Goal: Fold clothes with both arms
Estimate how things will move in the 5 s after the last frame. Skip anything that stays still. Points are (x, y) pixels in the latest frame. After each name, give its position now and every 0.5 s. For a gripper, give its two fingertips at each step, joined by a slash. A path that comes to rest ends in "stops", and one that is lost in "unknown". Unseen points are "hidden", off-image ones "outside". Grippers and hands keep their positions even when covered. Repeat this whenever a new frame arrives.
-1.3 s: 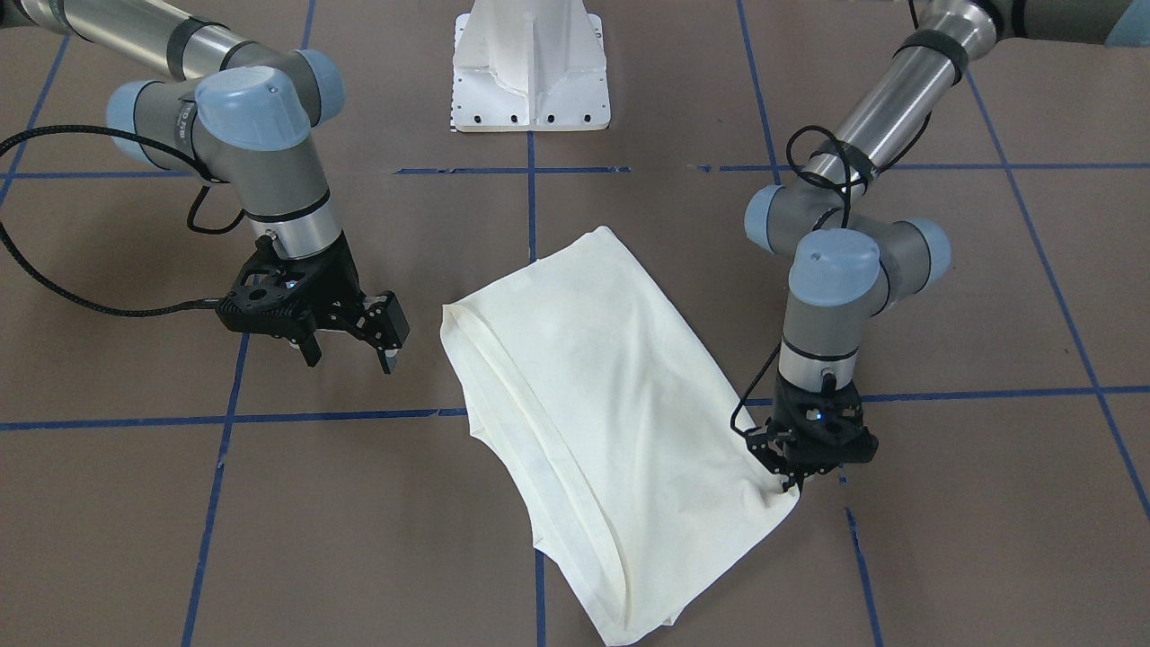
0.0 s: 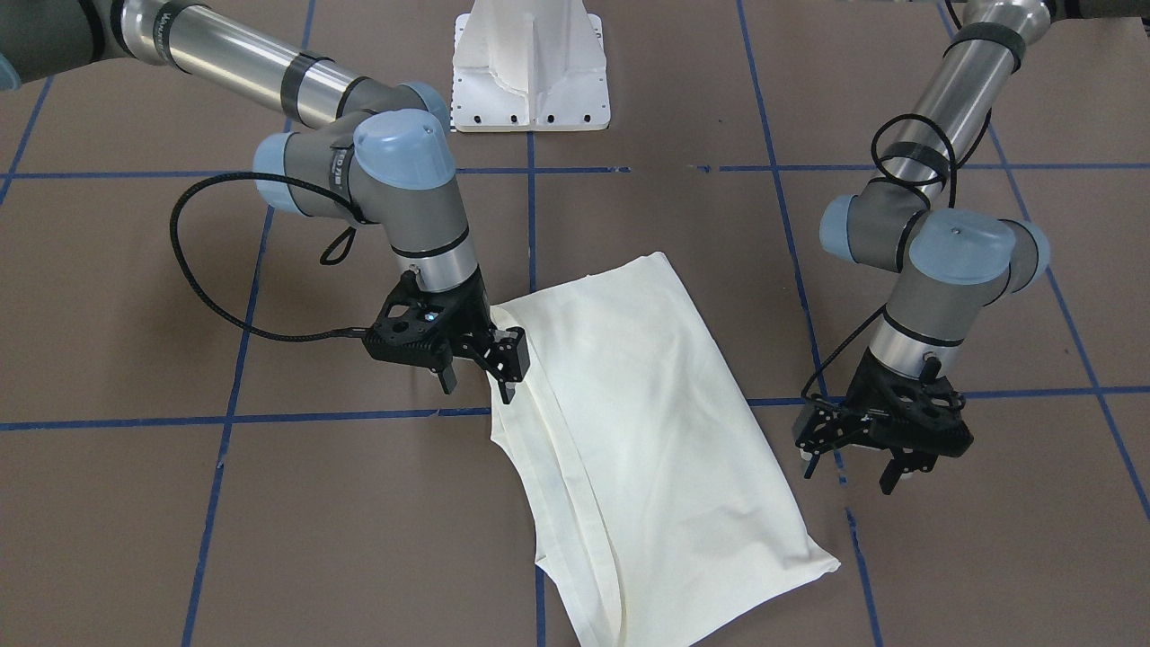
white folded shirt: (649, 453) (649, 453) (649, 453) (649, 453) (619, 438) (587, 421) (554, 404) (540, 395) (532, 388) stops
robot's left gripper: (881, 490)/(807, 475) (878, 484)/(806, 469) (878, 483)/(806, 468) (878, 483)/(806, 468) (878, 483)/(806, 468) (876, 483)/(804, 468) (874, 482)/(802, 467) (869, 480)/(797, 464) (862, 454)/(793, 436) (868, 445)/(800, 427) (872, 444)/(803, 426)
robot's right gripper: (507, 397)/(449, 388) (527, 412)/(481, 404) (523, 406)/(484, 398) (517, 407)/(484, 401) (501, 405)/(501, 405) (494, 397)/(494, 397) (451, 322)/(451, 322) (425, 292)/(422, 292) (468, 260)/(415, 268) (486, 232)/(432, 246) (472, 241)/(452, 248)

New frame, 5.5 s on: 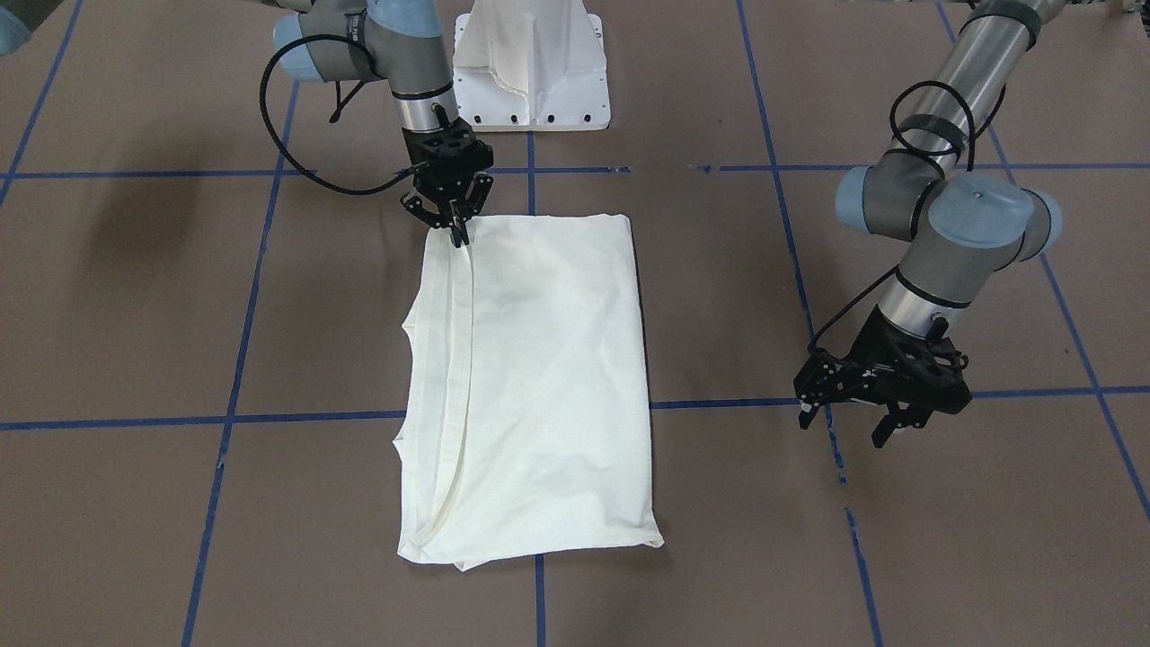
robot's left gripper: (872, 444)/(804, 426) (872, 444)/(804, 426) (870, 443)/(803, 426) (870, 442)/(802, 426) (823, 406)/(760, 390) (700, 279)/(645, 268) (625, 216)/(585, 215) (607, 213)/(576, 216) (603, 214)/(571, 217) stops
robot's right gripper: (467, 244)/(456, 248) (458, 248)/(458, 248) (409, 244)/(409, 244) (424, 232)/(395, 237) (438, 223)/(379, 236) (406, 216)/(352, 224) (400, 214)/(350, 220) (396, 216)/(346, 222) (390, 219)/(341, 224) stops

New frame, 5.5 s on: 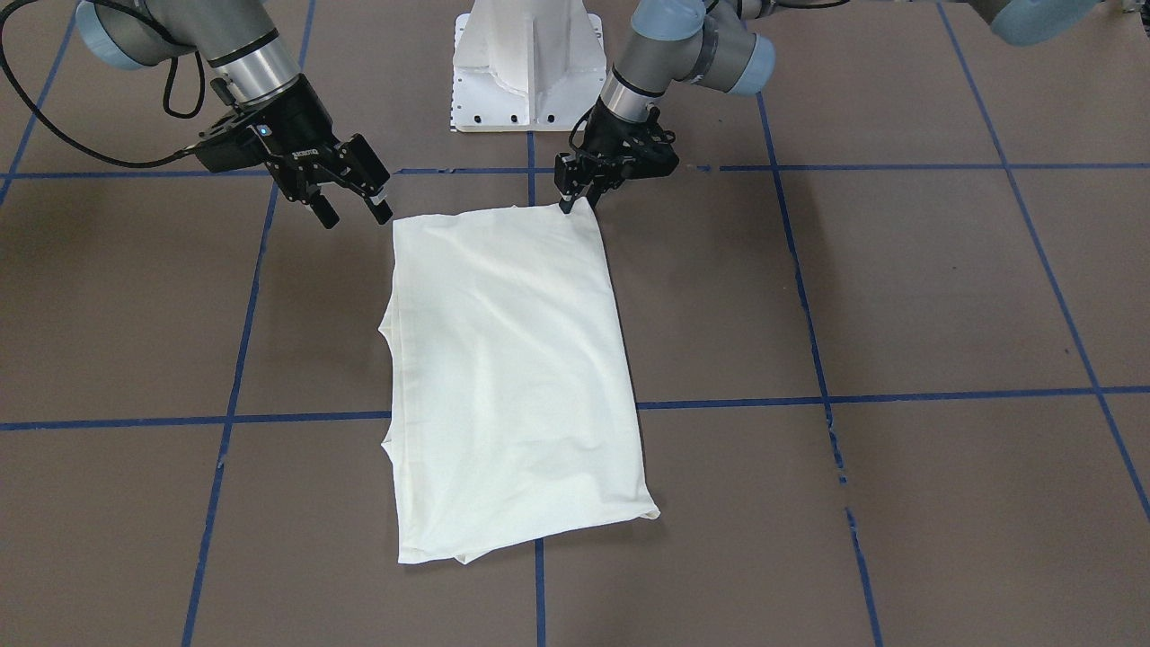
white folded shirt: (514, 383) (514, 383) (514, 383) (514, 383) (514, 383) (514, 383) (514, 383) (514, 383) (514, 383) (514, 360) (513, 283)
robot's left gripper: (589, 208)/(562, 211) (574, 212)/(573, 212) (573, 212)/(572, 212) (572, 211)/(571, 211) (572, 210)/(570, 210) (572, 210)/(571, 210) (572, 210)/(570, 210) (572, 210)/(571, 210) (571, 210)/(570, 210) (569, 192)/(568, 192) (588, 98)/(587, 98)
robot's right gripper: (386, 223)/(337, 227) (387, 226)/(339, 229) (412, 234)/(376, 221) (446, 221)/(409, 203) (452, 233)/(416, 214) (455, 240)/(420, 220) (458, 244)/(424, 224) (463, 250)/(434, 233) (452, 247)/(449, 245) (455, 236)/(454, 235) (453, 135)/(451, 134)

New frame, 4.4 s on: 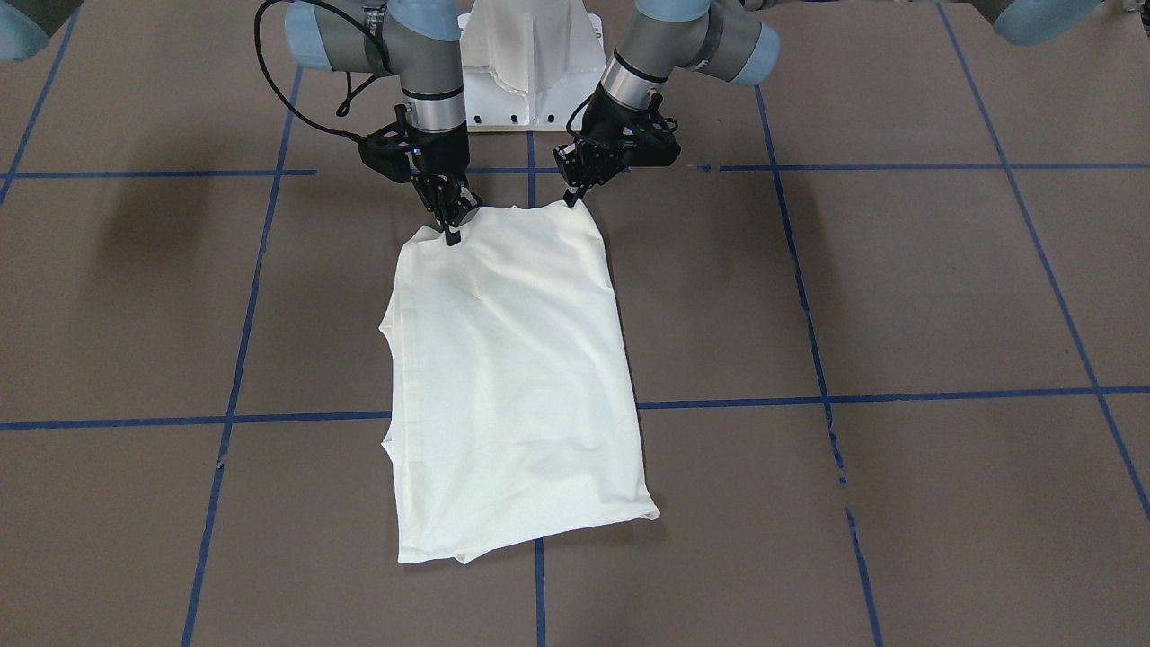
white folded shirt: (514, 383) (513, 305) (512, 231) (512, 262) (511, 286) (510, 306) stops
robot's left gripper: (570, 204)/(569, 204) (579, 127)/(578, 126) (599, 82)/(598, 82) (605, 147)/(603, 147) (605, 222)/(604, 223) (596, 292)/(595, 292) (600, 314)/(598, 314) (617, 317)/(587, 318) (654, 300)/(589, 292) stops
robot's right gripper: (453, 244)/(452, 243) (456, 172)/(454, 171) (447, 102)/(445, 101) (451, 171)/(449, 170) (449, 253)/(447, 252) (453, 299)/(451, 298) (459, 337)/(457, 336) (462, 348)/(443, 340) (504, 309)/(446, 299) (509, 305)/(448, 301) (438, 384)/(373, 373)

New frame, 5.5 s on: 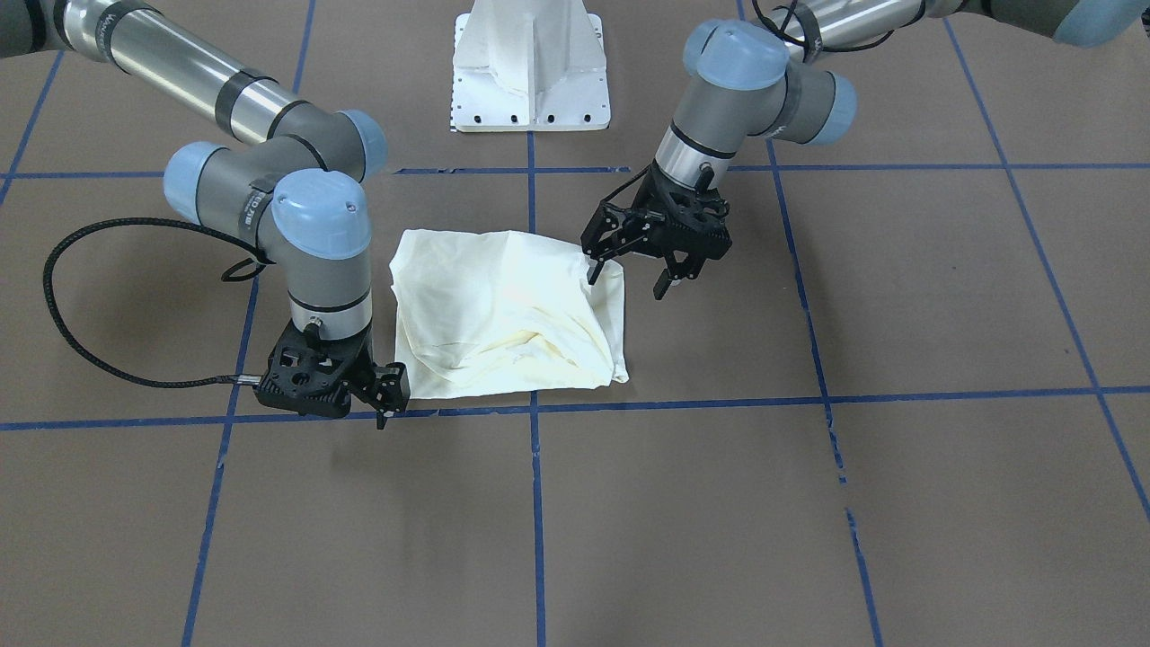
robot's left gripper: (653, 297)/(592, 282) (617, 288)/(568, 251) (595, 280)/(555, 236) (581, 252)/(547, 203) (571, 219)/(543, 168) (605, 206)/(579, 154) (582, 208)/(552, 168) (568, 223)/(538, 192) (583, 241)/(552, 215) (582, 238)/(551, 211) (625, 252)/(594, 219)
robot's right gripper: (380, 424)/(310, 411) (381, 416)/(309, 406) (382, 411)/(309, 402) (375, 409)/(303, 399) (371, 409)/(299, 398) (370, 408)/(298, 398) (371, 408)/(298, 398) (370, 408)/(298, 398) (370, 408)/(298, 398) (374, 405)/(301, 395) (425, 361)/(355, 357)

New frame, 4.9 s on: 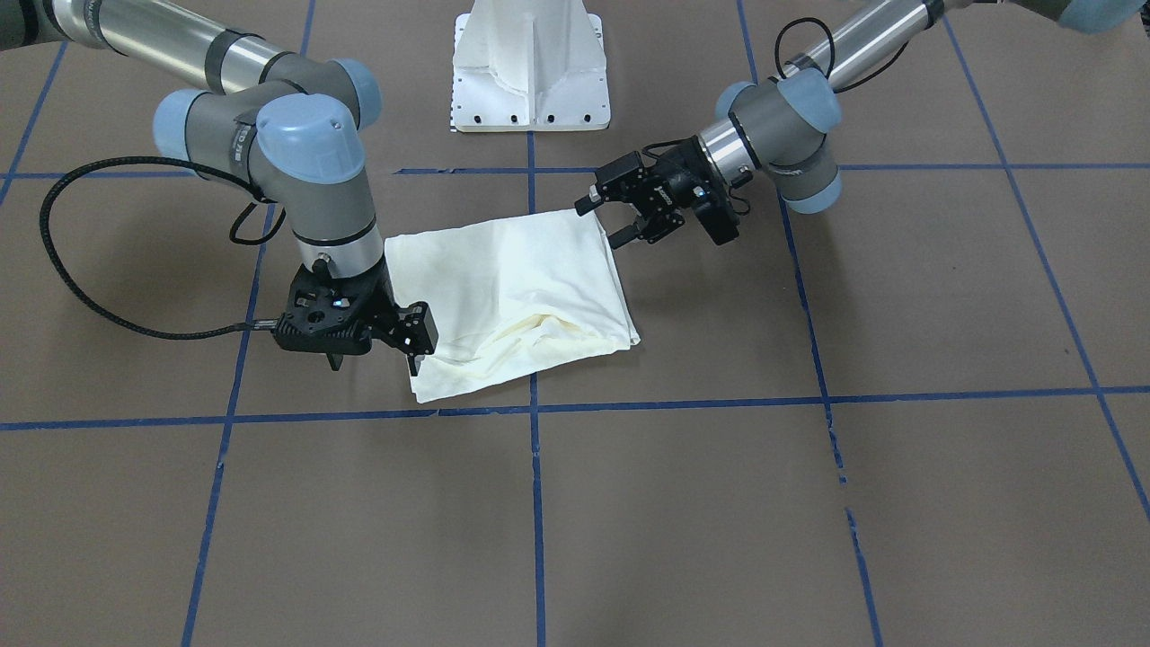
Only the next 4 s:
white folded shirt: (507, 300) (507, 300) (507, 300) (503, 306) (484, 336) (474, 350) stops
robot's left gripper: (608, 245)/(577, 213) (710, 277)/(677, 238) (729, 281)/(695, 242) (731, 281)/(698, 243) (732, 282)/(699, 243) (733, 282)/(699, 243) (751, 299)/(714, 265) (872, 341)/(819, 306) (1070, 305)/(994, 273)
robot's right gripper: (411, 373)/(339, 368) (493, 299)/(426, 303) (531, 280)/(468, 287) (553, 308)/(492, 313) (508, 383)/(444, 381) (509, 413)/(439, 411) (473, 422)/(397, 418) (325, 376)/(237, 380) (95, 331)/outside

